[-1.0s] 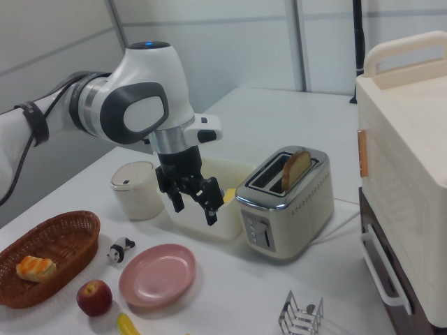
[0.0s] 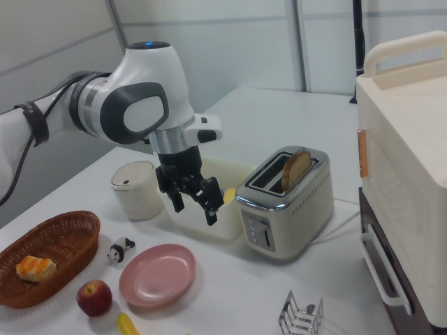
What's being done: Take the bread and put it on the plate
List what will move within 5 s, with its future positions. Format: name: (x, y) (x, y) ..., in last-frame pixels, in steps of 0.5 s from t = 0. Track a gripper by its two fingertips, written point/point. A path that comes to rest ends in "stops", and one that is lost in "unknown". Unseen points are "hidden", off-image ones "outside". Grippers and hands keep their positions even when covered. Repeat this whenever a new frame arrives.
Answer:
slice of bread: (298, 179) (298, 179) (298, 179) (298, 179) (298, 179) (297, 172) (292, 137) (250, 152) (191, 191) (160, 224) (162, 248)
gripper: (213, 223)/(183, 211) (214, 222)/(184, 211) (229, 206)/(198, 196) (266, 172)/(239, 161) (291, 176)/(264, 165) (296, 174)/(281, 169) (288, 140)/(284, 139) (246, 124)/(244, 122) (177, 179)/(174, 177) (170, 215)/(168, 213) (161, 238)/(158, 235)

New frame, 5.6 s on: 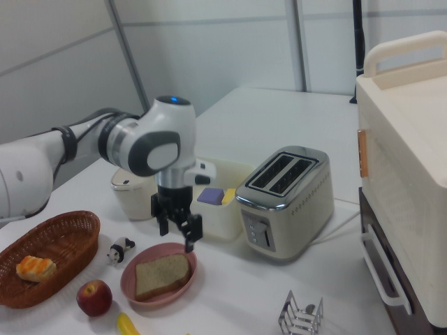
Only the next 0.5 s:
gripper: (187, 253)/(165, 238) (205, 226)/(178, 215)

